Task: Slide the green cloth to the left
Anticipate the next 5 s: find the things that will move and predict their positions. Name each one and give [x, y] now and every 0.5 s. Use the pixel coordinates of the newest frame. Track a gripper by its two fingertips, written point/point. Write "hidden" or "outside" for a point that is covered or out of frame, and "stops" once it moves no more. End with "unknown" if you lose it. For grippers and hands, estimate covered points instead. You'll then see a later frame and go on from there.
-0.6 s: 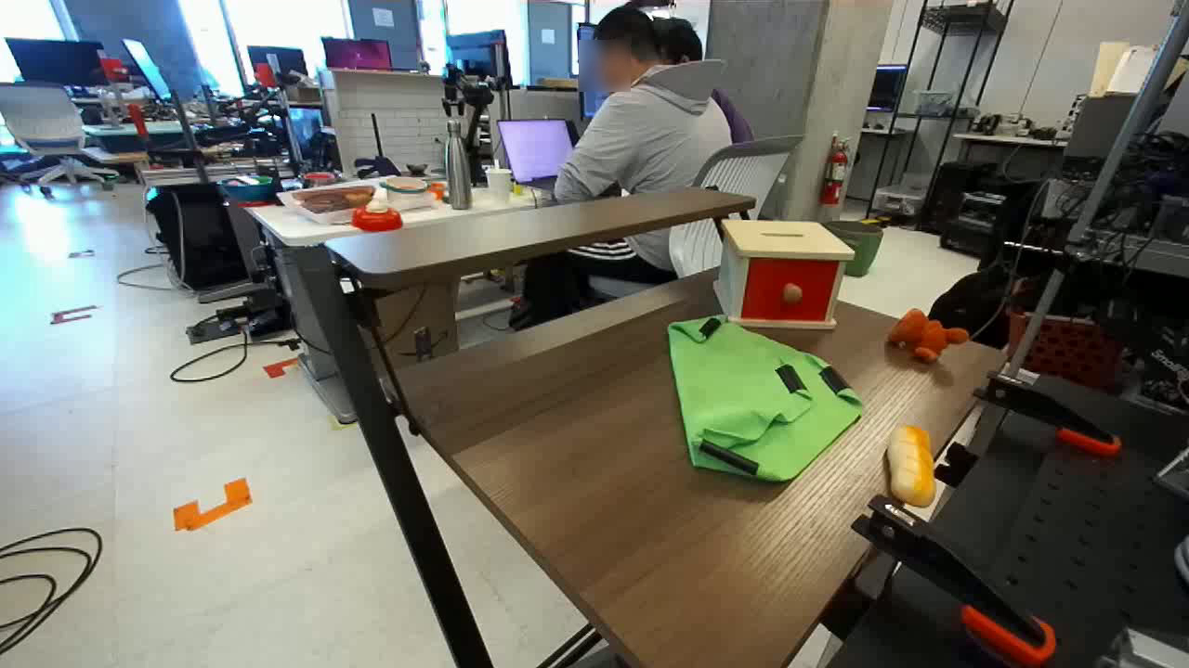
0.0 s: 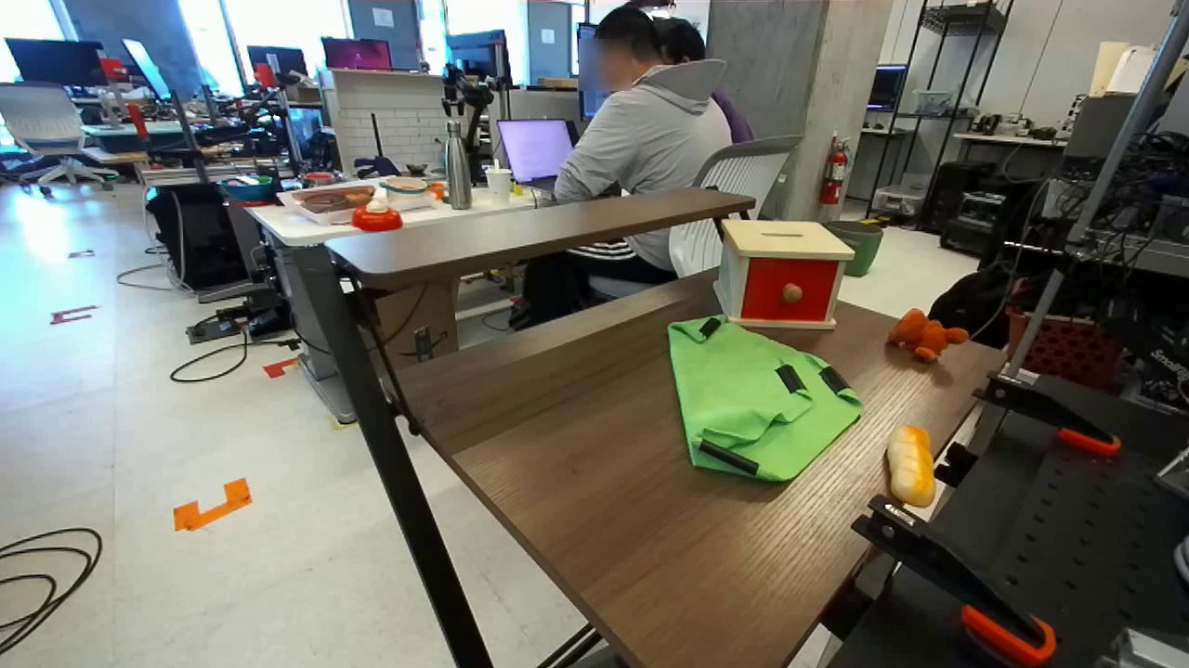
green cloth: [758, 399] [758, 399] [758, 399] [758, 399] [758, 399] [758, 399] [741, 400] [708, 401] [649, 402] [596, 401] [567, 398]
gripper: outside [963, 29]/[915, 30] [881, 186]/[833, 201] [817, 272]/[776, 294] [815, 325]/[782, 354] [805, 353]/[780, 386] [783, 361]/[760, 395] [744, 362]/[721, 398] [688, 367]/[661, 404] [645, 370]/[614, 408] [621, 370]/[586, 408]

